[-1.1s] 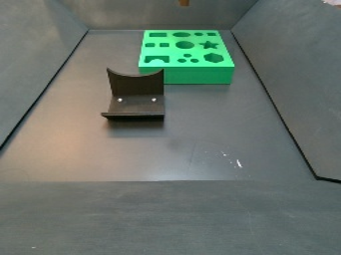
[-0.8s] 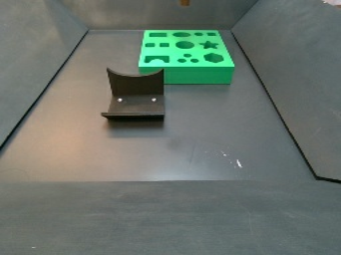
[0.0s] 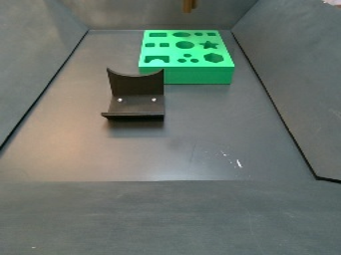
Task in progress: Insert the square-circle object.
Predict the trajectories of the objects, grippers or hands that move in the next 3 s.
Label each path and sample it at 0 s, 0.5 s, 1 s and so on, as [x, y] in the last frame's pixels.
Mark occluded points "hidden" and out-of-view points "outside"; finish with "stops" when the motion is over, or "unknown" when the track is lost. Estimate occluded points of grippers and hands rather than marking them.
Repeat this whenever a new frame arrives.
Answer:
brown square-circle peg: [189, 5] [190, 6] [194, 9] [201, 11] [203, 12] [206, 13] [207, 14]

